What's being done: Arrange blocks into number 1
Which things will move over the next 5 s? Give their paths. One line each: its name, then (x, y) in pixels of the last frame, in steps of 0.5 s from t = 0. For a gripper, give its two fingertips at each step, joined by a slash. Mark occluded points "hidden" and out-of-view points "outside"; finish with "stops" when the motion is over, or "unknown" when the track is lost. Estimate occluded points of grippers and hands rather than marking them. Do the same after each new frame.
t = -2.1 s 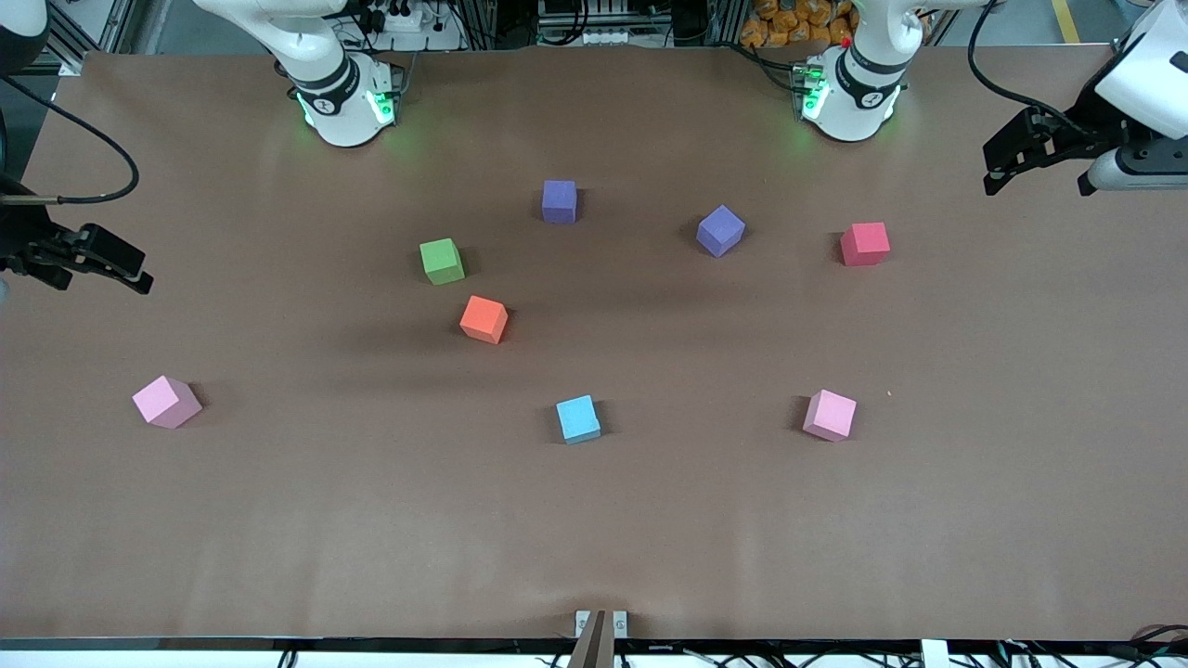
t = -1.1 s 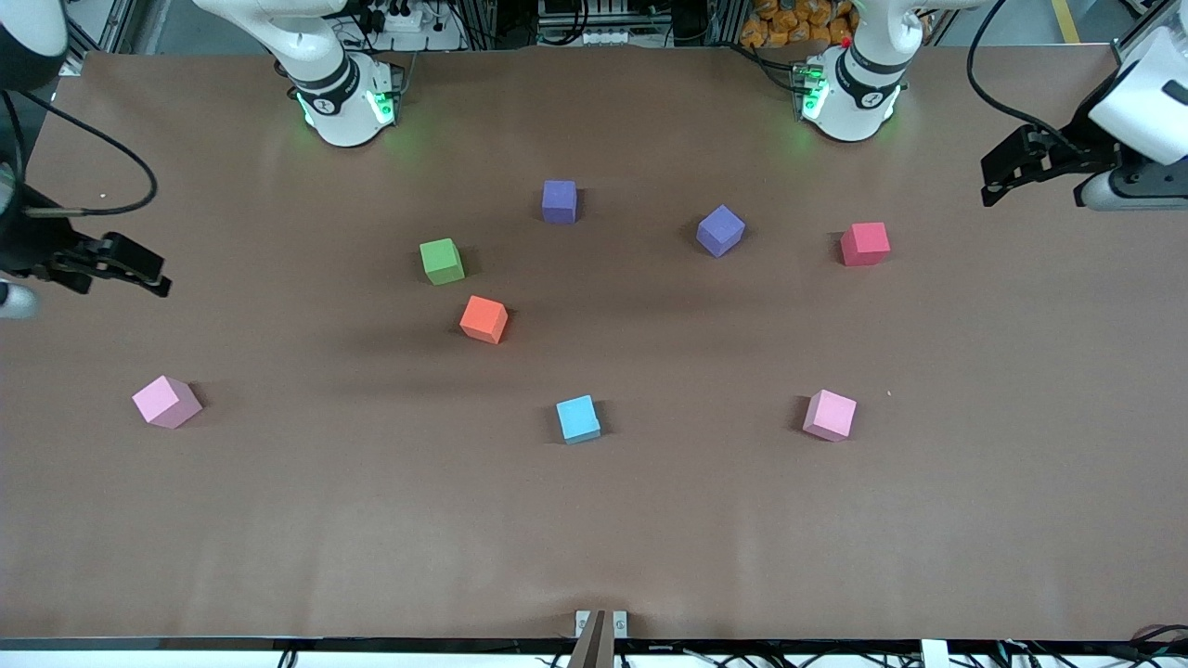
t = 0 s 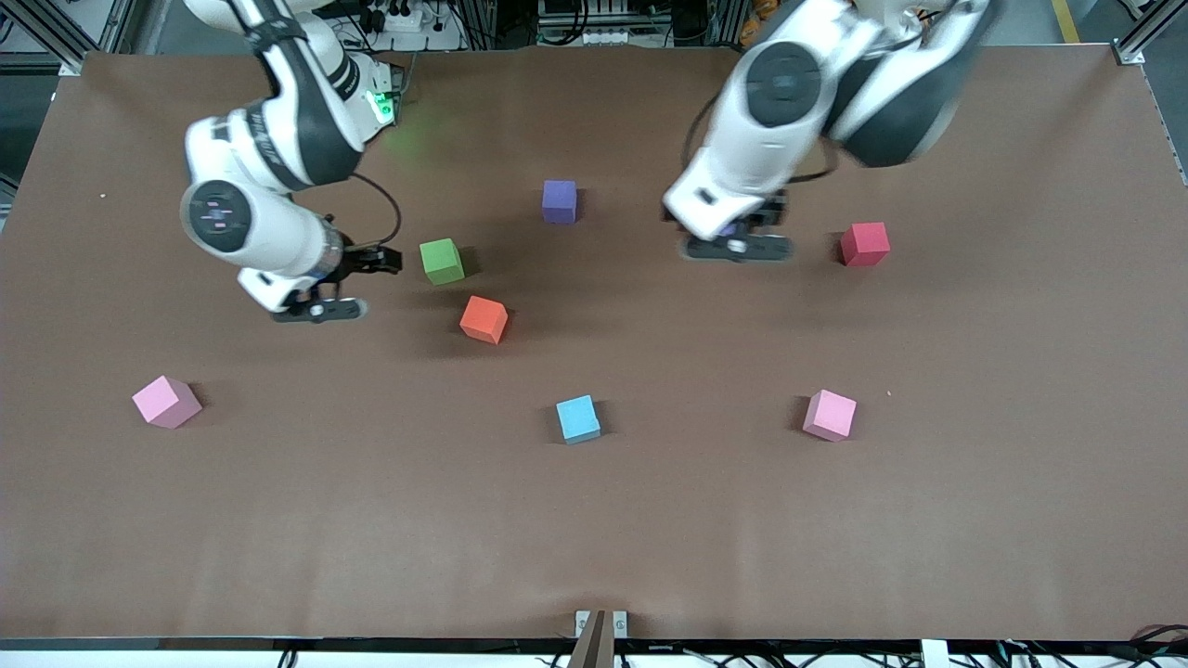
green block: (442, 262) (442, 262) (442, 262) (442, 262) (442, 262) (442, 262) (445, 263) (450, 267) (491, 254) (530, 244) (546, 242)
robot's left gripper: (680, 225)/(742, 227) (649, 220)/(702, 215) (702, 254)/(749, 236) (804, 327)/(856, 313) (820, 372)/(872, 375) (818, 389)/(871, 395) (807, 397)/(859, 407) (802, 404)/(852, 414) (807, 413)/(857, 423) (812, 428)/(843, 433) (812, 431)/(844, 434)
robot's right gripper: (342, 272)/(394, 268) (361, 269)/(409, 256) (395, 270)/(439, 258) (404, 270)/(448, 258) (411, 265)/(455, 252) (414, 261)/(457, 248) (425, 259)/(462, 247) (430, 260)/(457, 253) (469, 246)/(498, 241) (519, 231)/(548, 229) (531, 236)/(560, 234)

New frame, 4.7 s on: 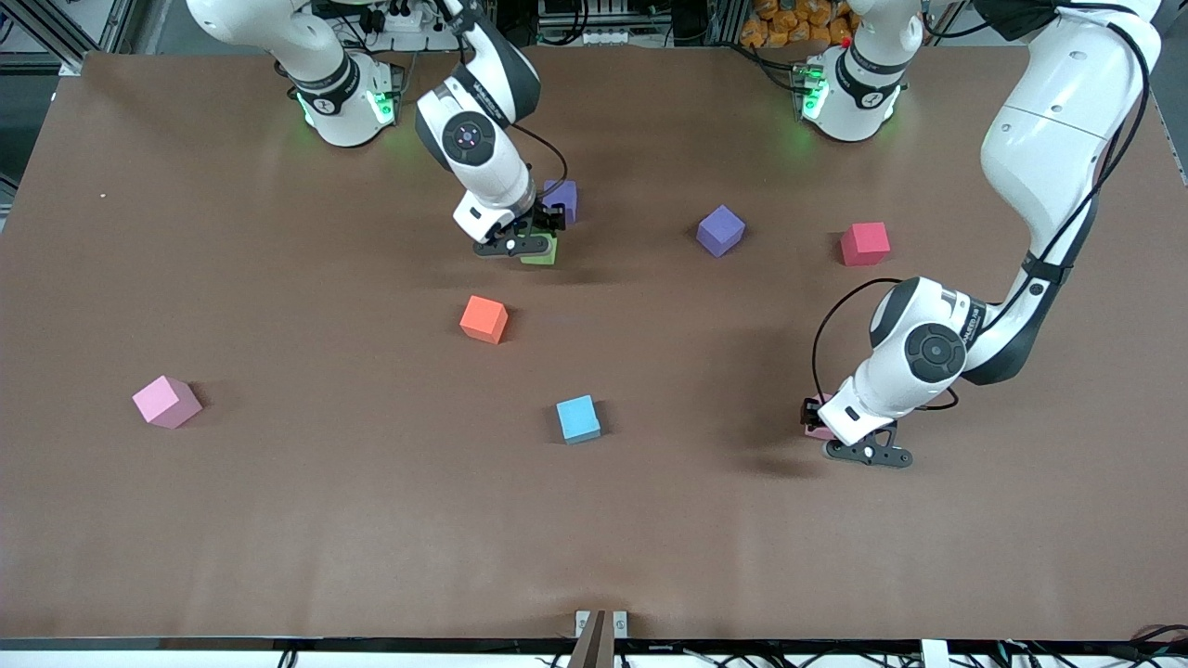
green block: (538, 245) (550, 240) (555, 234) (559, 229) (559, 228) (559, 228) (559, 228) (559, 228) hidden hidden hidden
robot's left gripper: (812, 429)/(843, 433) (810, 431)/(841, 434) (764, 417)/(795, 418) (712, 391)/(744, 389) (692, 382)/(724, 378) (645, 362)/(677, 357) (592, 325)/(624, 319) (573, 318)/(604, 311) (551, 304)/(580, 298) (543, 292)/(572, 286) (543, 278)/(571, 274)
robot's right gripper: (523, 235)/(552, 233) (534, 232)/(563, 230) (543, 223)/(572, 220) (542, 222)/(573, 219) (527, 235)/(573, 233) (464, 283)/(508, 293) (430, 308)/(471, 325) (437, 315)/(478, 332) (440, 320)/(480, 337) (427, 317)/(468, 333) (424, 310)/(465, 325)

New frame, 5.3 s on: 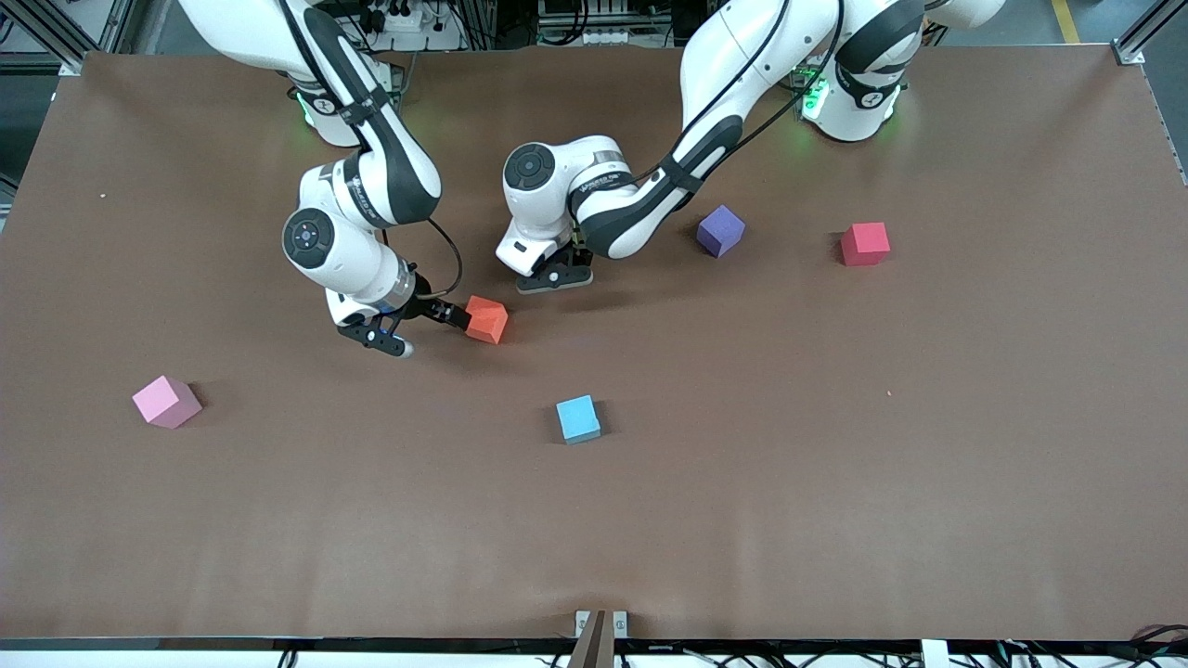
orange block: (484, 319) (484, 319) (484, 319) (485, 320) (486, 321) (491, 322) (505, 322) (529, 320) (545, 312) (555, 301) (560, 289)
robot's left gripper: (542, 276)/(571, 271) (541, 268)/(568, 264) (527, 261)/(574, 255) (559, 299)/(608, 286) (649, 351)/(699, 332) (682, 347)/(731, 328) (701, 297)/(748, 277) (705, 264)/(746, 239) (702, 253)/(737, 224) stops
robot's right gripper: (424, 310)/(465, 325) (427, 309)/(468, 323) (436, 308)/(478, 321) (453, 314)/(495, 327) (470, 314)/(512, 324) (477, 316)/(512, 323) (486, 322)/(514, 327) (514, 318)/(544, 316) (531, 309)/(560, 308) (540, 296)/(569, 295) (549, 286)/(578, 285)

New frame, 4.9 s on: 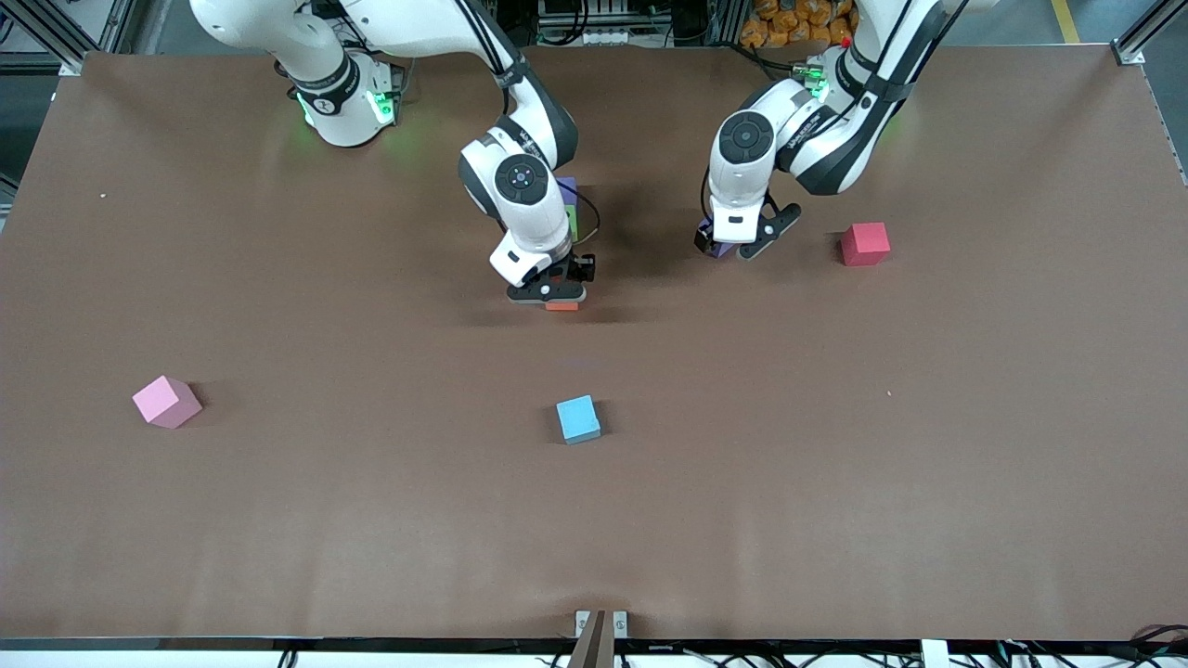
purple block: (720, 234) (720, 234) (718, 236) (715, 242) (707, 274) hidden hidden hidden (590, 343) (575, 332) (569, 324)
robot's left gripper: (711, 246)/(745, 217) (705, 240)/(739, 211) (699, 239)/(733, 212) (698, 241)/(720, 223) (691, 271)/(715, 253) (656, 310)/(686, 298) (612, 323)/(643, 316) (590, 339)/(620, 333) (571, 337)/(601, 332) (555, 323)/(586, 319) (549, 316)/(580, 312)
robot's right gripper: (548, 287)/(577, 286) (547, 284)/(576, 283) (544, 280)/(574, 279) (533, 278)/(579, 278) (481, 307)/(529, 314) (397, 340)/(449, 348) (316, 362)/(373, 368) (247, 362)/(306, 370) (182, 348)/(246, 351) (149, 319)/(213, 326) (136, 311)/(200, 319)

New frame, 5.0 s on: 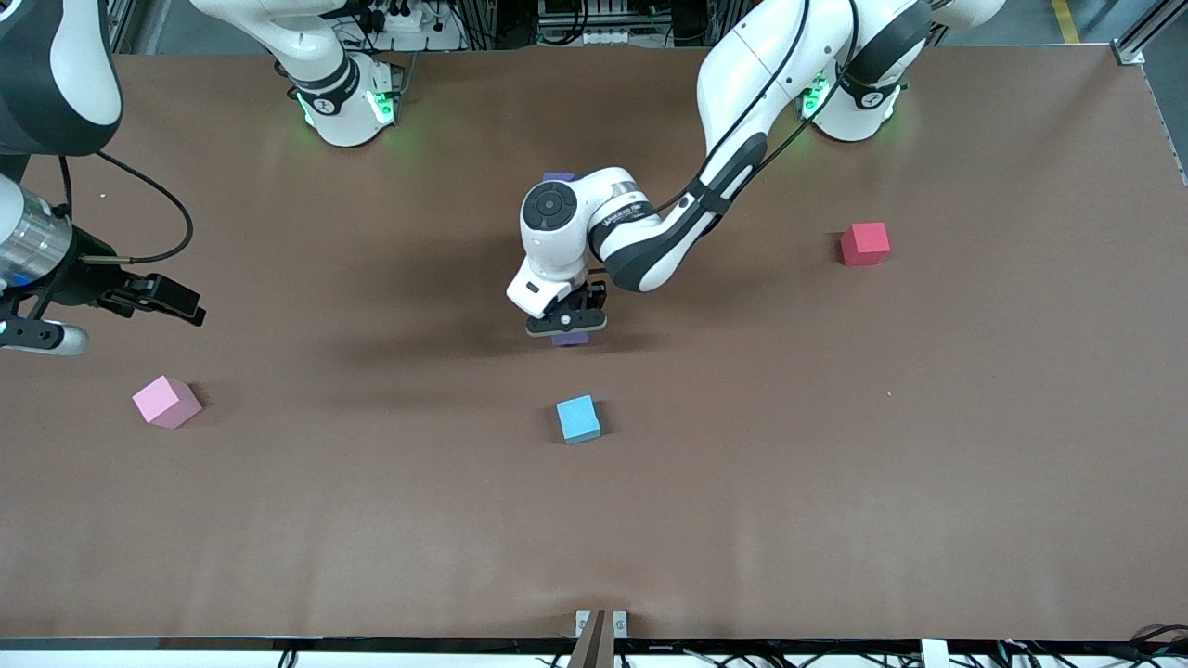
robot's left gripper: (550, 317)/(581, 313) (543, 308)/(574, 305) (540, 303)/(570, 300) (542, 299)/(572, 296) (540, 297)/(571, 294) (536, 296)/(574, 292) (529, 294)/(576, 289) (531, 293)/(580, 287) (576, 332)/(628, 318) (709, 392)/(765, 364) (850, 408)/(910, 379)
robot's right gripper: (135, 311)/(200, 319) (116, 300)/(181, 309) stops

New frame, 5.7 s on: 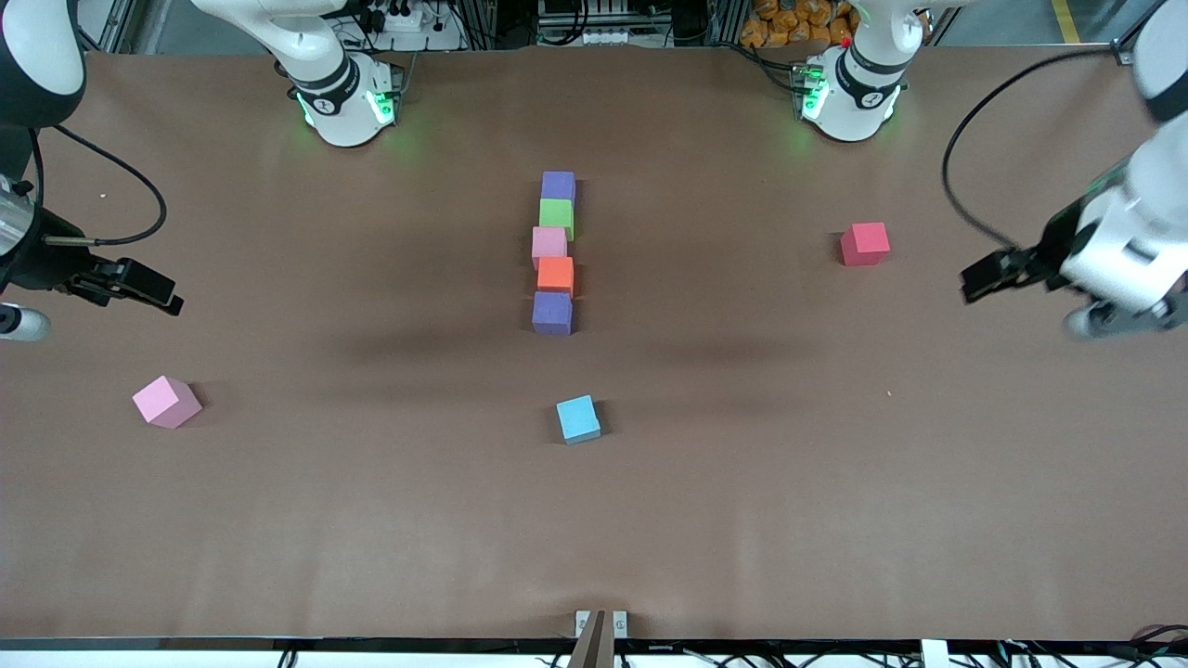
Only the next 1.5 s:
robot's left gripper: (966, 300)/(1040, 287) (1012, 254)/(1093, 241) (1020, 212)/(1105, 208) (1014, 210)/(1097, 207)

